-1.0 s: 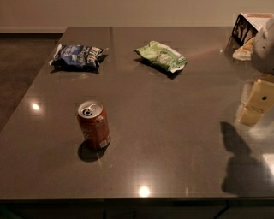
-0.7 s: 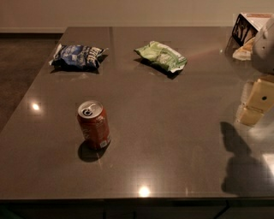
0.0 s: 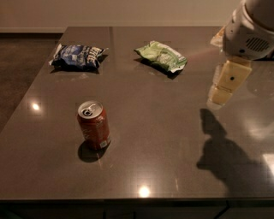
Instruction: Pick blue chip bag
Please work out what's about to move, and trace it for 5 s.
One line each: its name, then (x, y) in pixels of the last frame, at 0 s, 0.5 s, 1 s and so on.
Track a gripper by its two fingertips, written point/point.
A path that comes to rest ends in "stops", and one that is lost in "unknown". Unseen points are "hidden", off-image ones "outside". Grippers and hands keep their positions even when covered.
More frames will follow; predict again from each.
robot gripper: (213, 106)/(212, 42) (185, 90)/(191, 34) (161, 79)/(171, 29) (140, 72)/(153, 27) (123, 68)/(137, 27) (106, 71)/(121, 33) (99, 73)/(115, 36) (98, 70)/(114, 35) (97, 65)/(115, 34) (95, 65)/(112, 36) (91, 68)/(108, 40)

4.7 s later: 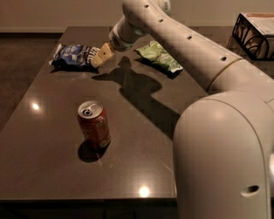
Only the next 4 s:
blue chip bag: (78, 57) (78, 57) (76, 57) (74, 57) (72, 57) (70, 55) (68, 53) (68, 45) (69, 38)
robot gripper: (93, 65)/(111, 37) (89, 69)/(106, 41) (87, 69)/(101, 45) (85, 68)/(96, 47) (86, 65)/(92, 50) (86, 60)/(89, 49) (83, 51)/(86, 42) (83, 42)/(86, 34) (83, 33)/(86, 26)

